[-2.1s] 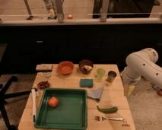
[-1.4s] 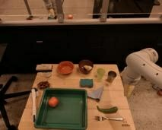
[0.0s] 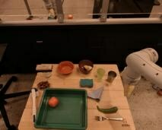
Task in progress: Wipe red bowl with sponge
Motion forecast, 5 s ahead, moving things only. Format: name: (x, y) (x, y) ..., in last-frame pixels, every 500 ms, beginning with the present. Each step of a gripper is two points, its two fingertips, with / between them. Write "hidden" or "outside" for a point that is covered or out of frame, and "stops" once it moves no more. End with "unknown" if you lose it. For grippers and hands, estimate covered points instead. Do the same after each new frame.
robot's right gripper: (125, 95)/(121, 76) (125, 95)/(121, 76) (125, 95)/(121, 76) (125, 95)/(120, 76) (112, 94)/(107, 76) (105, 91)/(100, 74) (99, 90)/(95, 75) (99, 90)/(95, 75) (97, 90)/(93, 75) (94, 89)/(89, 75) (93, 88)/(89, 74)

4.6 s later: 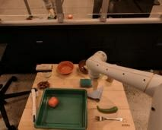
green sponge: (87, 83) (87, 83) (87, 83) (87, 83) (87, 83) (87, 83) (86, 83) (86, 83) (85, 83) (80, 82) (77, 82)
robot's right gripper: (94, 89)/(89, 75) (93, 88)/(90, 74) (92, 88)/(91, 75) (91, 89)/(89, 76) (90, 89)/(88, 77) (90, 90)/(88, 77) (89, 89)/(88, 79) (89, 86)/(89, 82) (88, 85)/(87, 81) (84, 84)/(83, 80) (78, 83)/(77, 79)

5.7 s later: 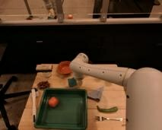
green sponge: (74, 82) (73, 78) (72, 75) (69, 73) (66, 70) (66, 68) (67, 66) (67, 68) (66, 68) (62, 69) (66, 70)
robot's right gripper: (78, 83)/(77, 79) (77, 80)/(76, 76) (75, 77)/(74, 73) (73, 74)/(72, 70) (69, 71)/(68, 68) (69, 69)/(68, 65) (71, 68)/(70, 64) (71, 69)/(70, 66) (69, 69)/(68, 66) (66, 70)/(65, 66) (69, 70)/(68, 67)

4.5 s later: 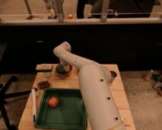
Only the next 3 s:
green sponge: (62, 69) (66, 70) (66, 69) (65, 69) (65, 69) (62, 70) (66, 70)

